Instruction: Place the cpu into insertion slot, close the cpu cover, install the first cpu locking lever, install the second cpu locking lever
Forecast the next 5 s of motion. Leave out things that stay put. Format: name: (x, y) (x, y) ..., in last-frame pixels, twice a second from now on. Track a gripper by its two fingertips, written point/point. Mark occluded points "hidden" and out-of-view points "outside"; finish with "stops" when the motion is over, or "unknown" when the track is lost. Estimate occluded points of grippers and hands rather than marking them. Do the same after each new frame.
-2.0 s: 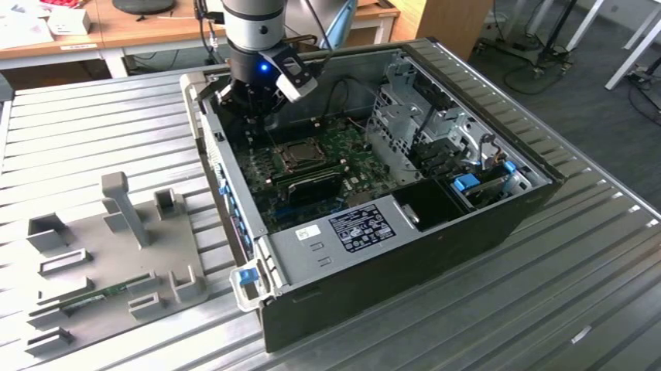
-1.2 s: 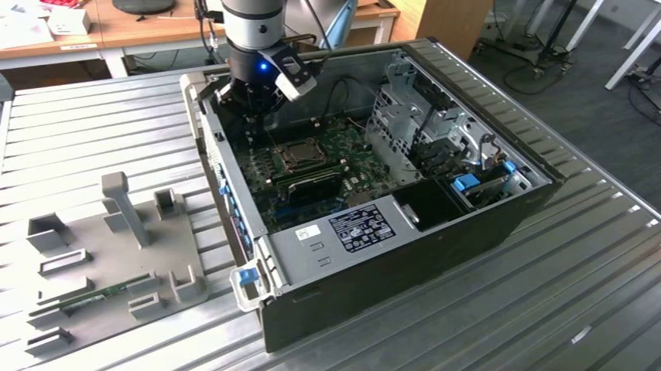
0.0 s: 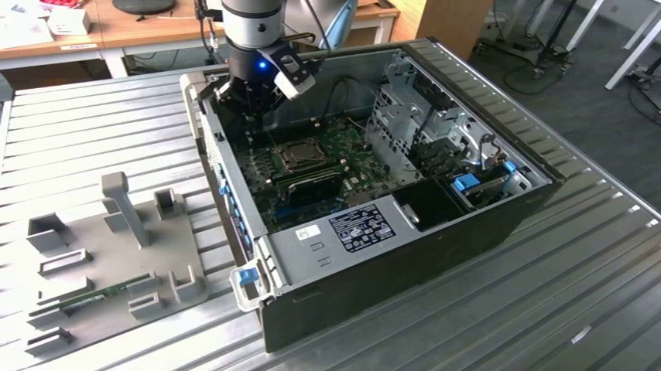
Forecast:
metal cpu locking lever: (270, 133) (270, 132) (271, 132) (272, 132) (272, 131) (277, 131) (283, 131) (290, 132) stops
gripper: (259, 127)/(259, 127) (259, 126)/(259, 126) (259, 126)/(259, 126) (261, 126)/(260, 126) (263, 125)/(263, 125) (266, 124)/(266, 124) (272, 123)/(272, 123) (276, 122)/(276, 122) stops

